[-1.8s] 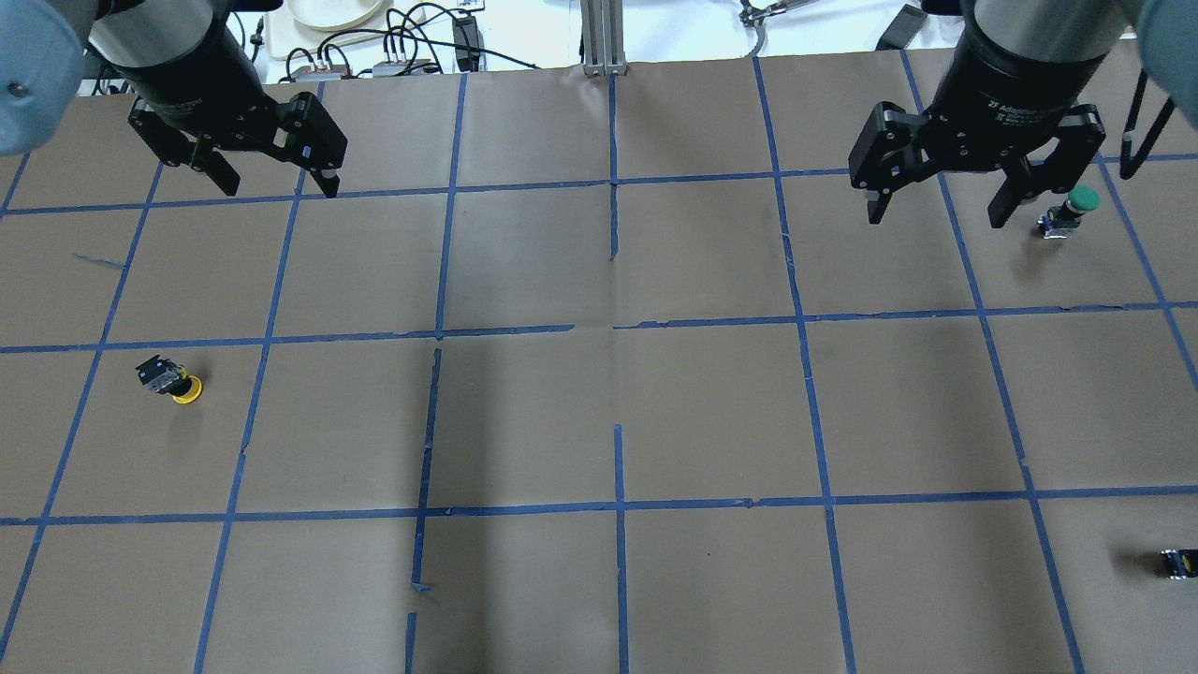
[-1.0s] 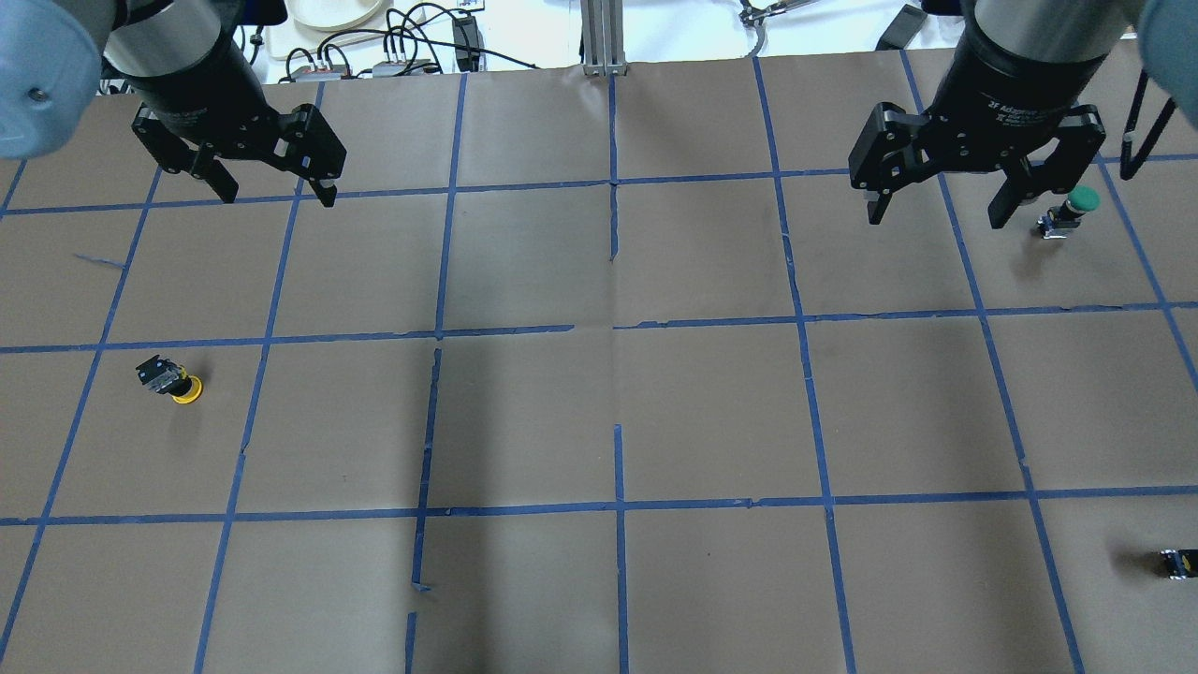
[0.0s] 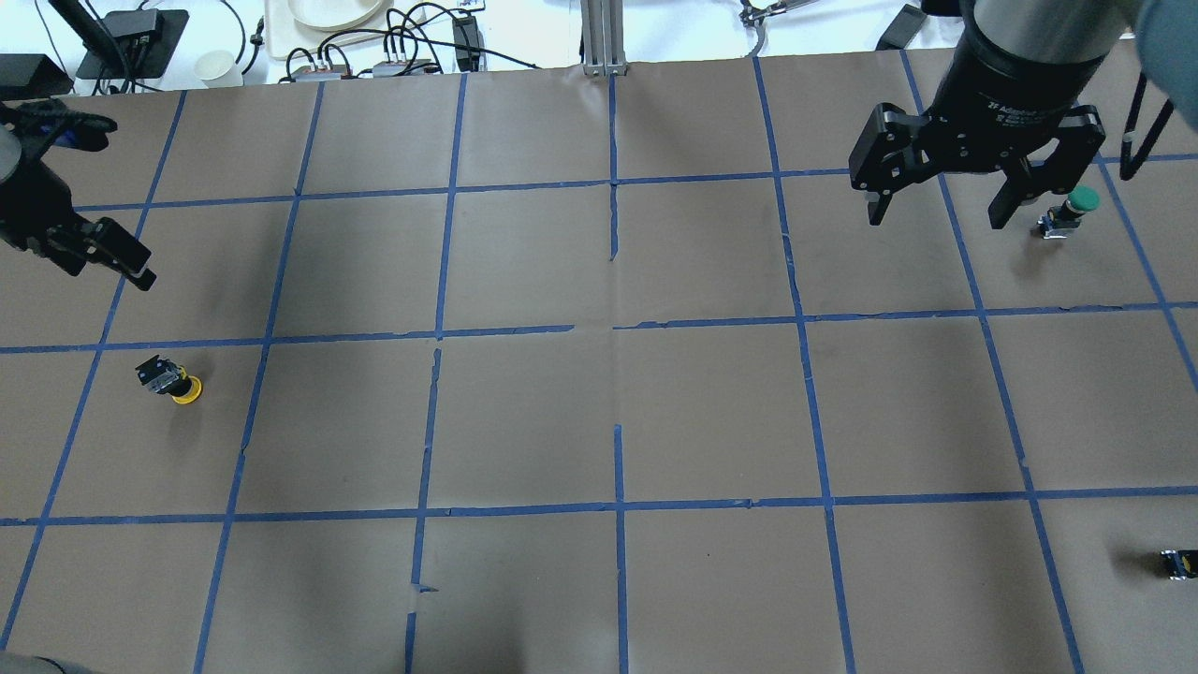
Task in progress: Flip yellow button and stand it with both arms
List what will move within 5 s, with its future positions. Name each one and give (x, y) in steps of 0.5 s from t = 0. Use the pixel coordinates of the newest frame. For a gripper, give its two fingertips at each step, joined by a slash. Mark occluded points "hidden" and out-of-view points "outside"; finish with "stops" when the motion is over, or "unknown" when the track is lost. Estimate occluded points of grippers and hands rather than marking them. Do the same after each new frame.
yellow button: (170, 380) (170, 380) (170, 380) (169, 376) (175, 357) (195, 328) (294, 237) (390, 154) (454, 108) (506, 76) (546, 60)
robot's left gripper: (81, 267)/(149, 280) (111, 317)/(163, 347) (132, 343)/(171, 380) (140, 355)/(166, 383) (157, 350)/(170, 364) (185, 306)/(200, 317) (280, 226)/(293, 228) (376, 155)/(383, 143) (446, 92)/(445, 67) (505, 69)/(499, 32) (538, 83)/(532, 43)
robot's right gripper: (879, 209)/(989, 212) (880, 209)/(990, 211) (881, 209)/(991, 212) (881, 211)/(991, 214) (881, 211)/(990, 214) (878, 210)/(987, 213) (847, 210)/(953, 223) (766, 164)/(853, 225) (733, 52)/(780, 160) outside/(728, 114) outside/(688, 93)

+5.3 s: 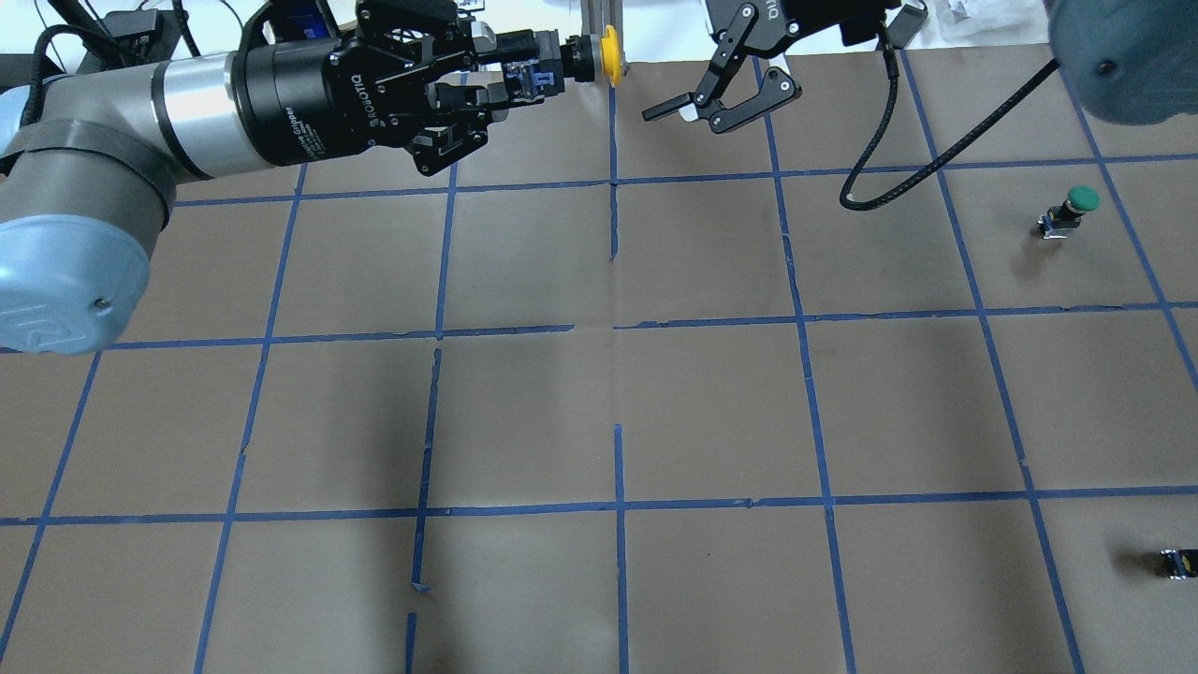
yellow button: (562, 64) (564, 67) (565, 69) (565, 67) (571, 64) (671, 61) (793, 144) (922, 220) (1042, 277) (1088, 303) (1099, 318)
robot's left gripper: (549, 85)/(543, 45) (552, 93)/(546, 53) (552, 94)/(546, 54) (552, 93)/(546, 54) (541, 124)/(525, 24) (494, 148)/(490, 53) (412, 167)/(449, 102) (291, 199)/(364, 170) (228, 199)/(314, 190) (255, 175)/(345, 169) (294, 173)/(387, 174)
robot's right gripper: outside/(644, 115) outside/(625, 114) (589, 23)/(613, 103) (593, 38)/(608, 90) (597, 33)/(612, 85) (697, 20)/(712, 69) (812, 100)/(840, 129) (934, 188)/(968, 193) (1032, 241)/(1062, 233) (1096, 274)/(1124, 259) (1111, 291)/(1137, 278)

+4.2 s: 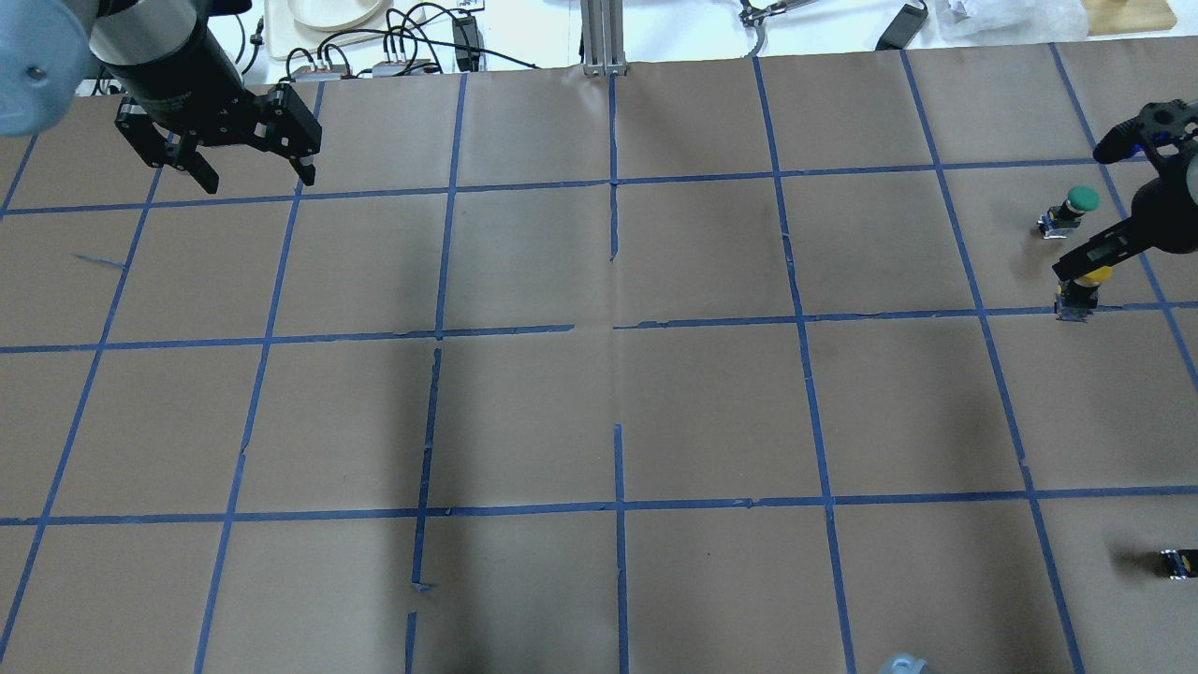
yellow button: (1082, 294) (1093, 309) (1104, 325) (1111, 339) (1115, 351) (1118, 363) stops
robot's left gripper: (220, 187)/(309, 179) (287, 176)/(379, 175) (282, 172)/(375, 172) (250, 184)/(345, 179) stops
robot's right gripper: (1065, 254)/(1093, 241) (1111, 285)/(1138, 270) (1106, 296)/(1132, 284) (1104, 302)/(1130, 290) (1110, 317)/(1136, 305) (1114, 327)/(1142, 315) (1116, 330)/(1171, 310) (1159, 266)/outside (1134, 173)/outside (975, 163)/(1073, 167) (880, 216)/(991, 214)

